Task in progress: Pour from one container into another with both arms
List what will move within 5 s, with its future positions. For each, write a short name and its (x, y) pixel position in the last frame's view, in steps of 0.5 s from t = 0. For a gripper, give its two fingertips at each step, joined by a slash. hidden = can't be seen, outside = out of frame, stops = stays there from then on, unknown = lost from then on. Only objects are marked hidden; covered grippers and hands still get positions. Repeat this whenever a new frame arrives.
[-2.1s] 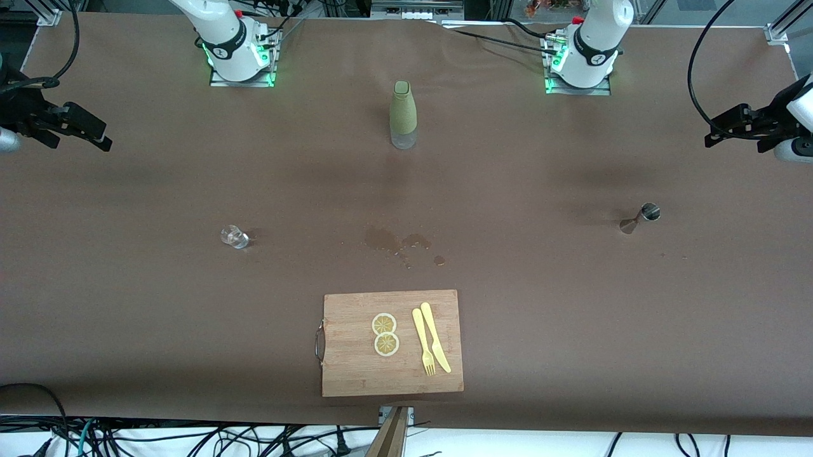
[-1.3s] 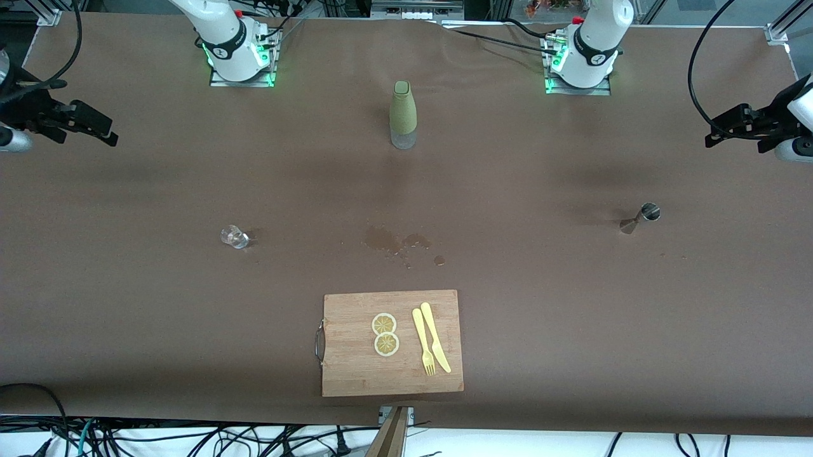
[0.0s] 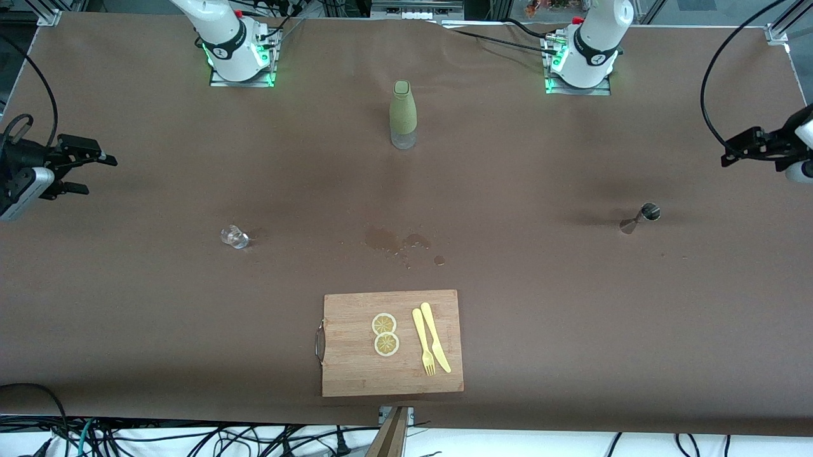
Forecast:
robot's left gripper: (724, 163)/(774, 167) (743, 189)/(790, 200) (730, 200)/(765, 221) (709, 209)/(733, 235) (691, 208)/(708, 239) (668, 199)/(677, 230) (641, 201)/(648, 231) (629, 206)/(637, 236) (624, 211)/(632, 239) stops
robot's right gripper: (88, 190)/(114, 164) (125, 224)/(135, 189) (181, 245)/(184, 211) (215, 251)/(216, 217) (231, 256)/(231, 223) (242, 255)/(242, 223) (254, 252)/(252, 223) (256, 237)/(255, 231) (258, 231)/(257, 226) (267, 230)/(266, 226) (272, 227)/(271, 222)

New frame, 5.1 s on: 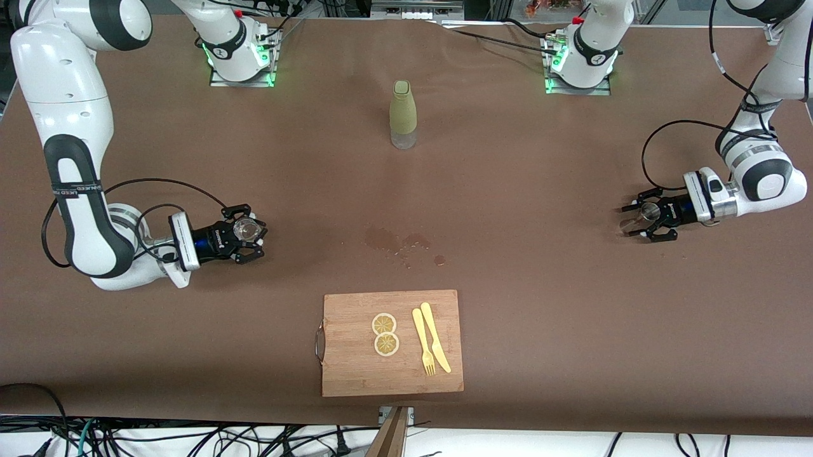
small clear glass: (249, 230) (249, 230) (248, 229) (244, 227) (235, 222) (225, 217) (247, 228) (283, 242) (326, 242) (356, 240) (381, 239)
metal jigger: (640, 218) (640, 218) (639, 216) (635, 219) (616, 227) (597, 236) (552, 246) (501, 253) (461, 246) (437, 246) (417, 249)
robot's left gripper: (623, 212)/(629, 235) (623, 215)/(627, 230) (624, 219)/(626, 226) (624, 219)/(626, 226) (622, 217)/(624, 224) (590, 233)/(591, 241) (538, 251)/(540, 258) (488, 258)/(490, 266) (445, 248)/(449, 256) (426, 247)/(430, 254) (407, 251)/(411, 258)
robot's right gripper: (273, 227)/(272, 222) (274, 227)/(272, 222) (273, 226)/(272, 222) (270, 224)/(268, 219) (259, 217)/(258, 212) (252, 210)/(250, 205) (265, 224)/(264, 218) (305, 246)/(305, 240) (351, 249)/(352, 243) (380, 246)/(380, 241) (400, 247)/(401, 241)

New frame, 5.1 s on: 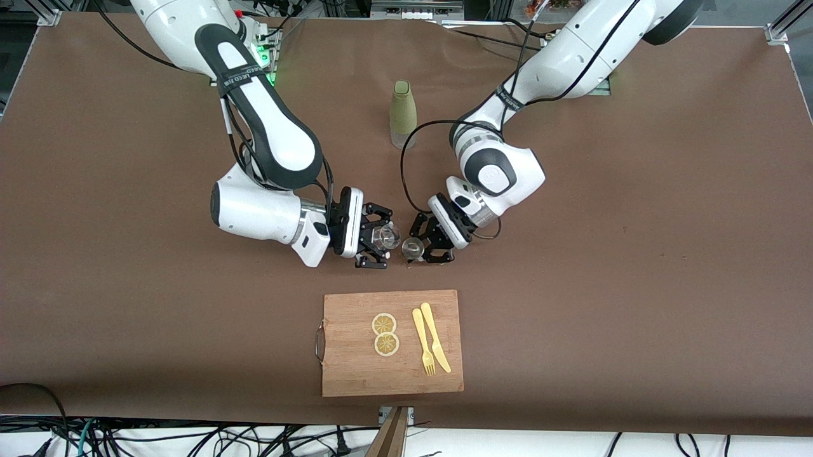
small clear glass: (387, 239) (379, 239) (377, 243) (378, 245) (382, 243) (383, 244) (385, 244) (387, 245) (388, 248) (364, 246) (304, 235)
metal jigger: (413, 250) (409, 254) (403, 252) (399, 251) (399, 253) (400, 254) (400, 255) (401, 255) (401, 255) (413, 260) (443, 269)
robot's left gripper: (405, 255)/(409, 262) (401, 260)/(405, 266) (395, 257)/(399, 264) (390, 256)/(395, 263) (392, 258)/(397, 264) (392, 258)/(397, 264) (393, 258)/(398, 265) (393, 258)/(398, 265) (393, 259)/(398, 265) (400, 263)/(405, 269) (434, 272)/(440, 278)
robot's right gripper: (401, 247)/(401, 241) (392, 246)/(393, 241) (384, 259)/(384, 254) (388, 256)/(388, 251) (385, 256)/(385, 251) (384, 257)/(384, 252) (387, 256)/(388, 251) (390, 258)/(390, 253) (394, 260)/(395, 255) (390, 255)/(391, 250) (314, 241)/(313, 236)

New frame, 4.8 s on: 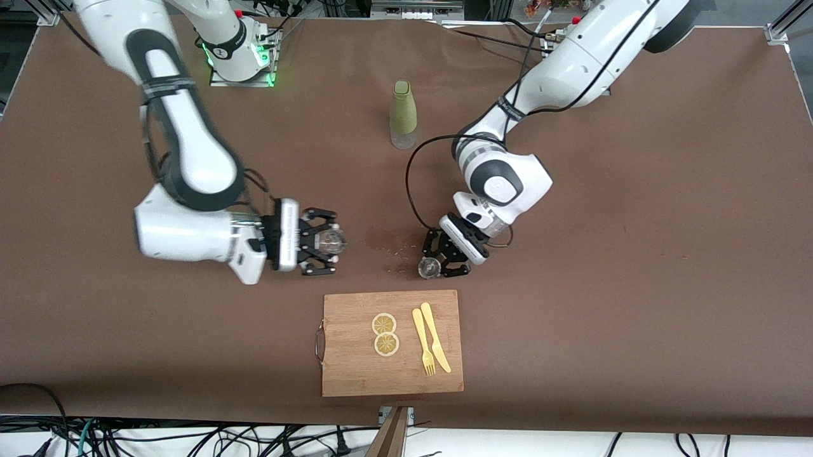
small clear glass: (330, 241) (259, 226) (228, 221) (233, 226) stops
metal jigger: (429, 268) (466, 271) (507, 265) (555, 241) (603, 213) (618, 204) stops
robot's left gripper: (422, 271)/(427, 278) (451, 275)/(457, 282) (492, 273)/(496, 281) (543, 241)/(544, 248) (587, 212)/(588, 220) (607, 202)/(607, 209) (602, 204)/(602, 211) (599, 206)/(598, 210) (606, 198)/(606, 221) (656, 197)/(658, 228) (720, 181)/(728, 218)
robot's right gripper: (347, 247)/(347, 242) (274, 228)/(273, 223) (249, 222)/(248, 217) (254, 229)/(253, 225) (255, 234)/(254, 225) (238, 243)/(237, 213) (191, 237)/(190, 205) (137, 231)/(139, 194) (108, 221)/(113, 183) (85, 191)/(113, 163) (76, 157)/(123, 152)

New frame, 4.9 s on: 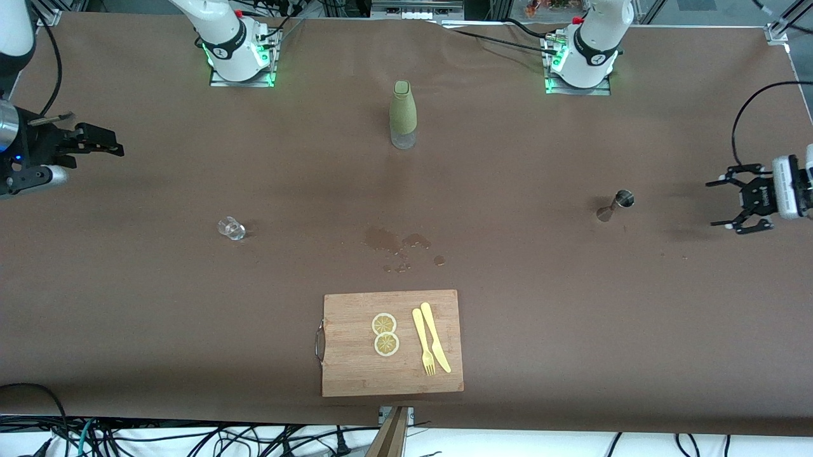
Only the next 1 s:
robot's left gripper: (708, 187)/(714, 223) (739, 164)/(762, 201) (705, 150)/(748, 172)
robot's right gripper: (76, 162)/(120, 152) (75, 151)/(123, 154) (48, 149)/(98, 149)

